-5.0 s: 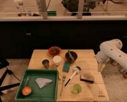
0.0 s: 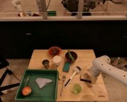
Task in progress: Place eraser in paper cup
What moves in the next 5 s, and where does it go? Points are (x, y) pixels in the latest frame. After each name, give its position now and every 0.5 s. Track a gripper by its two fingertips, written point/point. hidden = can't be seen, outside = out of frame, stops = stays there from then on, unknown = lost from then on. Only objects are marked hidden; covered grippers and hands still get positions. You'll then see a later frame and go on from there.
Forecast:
whiteboard eraser: (87, 78) (85, 77) (84, 75) (82, 74) (80, 73) (78, 72) (76, 70) (74, 69) (72, 68) (71, 67) (69, 65)
robot's right gripper: (92, 84)/(87, 71) (92, 84)/(87, 72) (92, 84)/(87, 74) (89, 80)/(88, 78) (90, 78)/(90, 77) (90, 75)/(90, 74) (88, 72)/(87, 71) (85, 70)/(84, 69) (82, 69)/(81, 68) (77, 67)/(77, 66) (72, 65)/(72, 64)

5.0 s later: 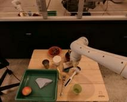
whiteboard eraser: (69, 65) (67, 65) (66, 64) (64, 63) (63, 62) (62, 61) (60, 61) (59, 60) (57, 59) (56, 59) (57, 59)
robot's right gripper: (72, 65)/(72, 64) (68, 62)/(68, 61) (66, 60)/(65, 60) (64, 59)/(63, 58) (62, 58)/(61, 58) (62, 58)/(61, 57) (62, 58)/(61, 57) (61, 58)/(61, 58) (61, 58)/(60, 57) (60, 57)/(59, 57) (60, 57)/(59, 57)

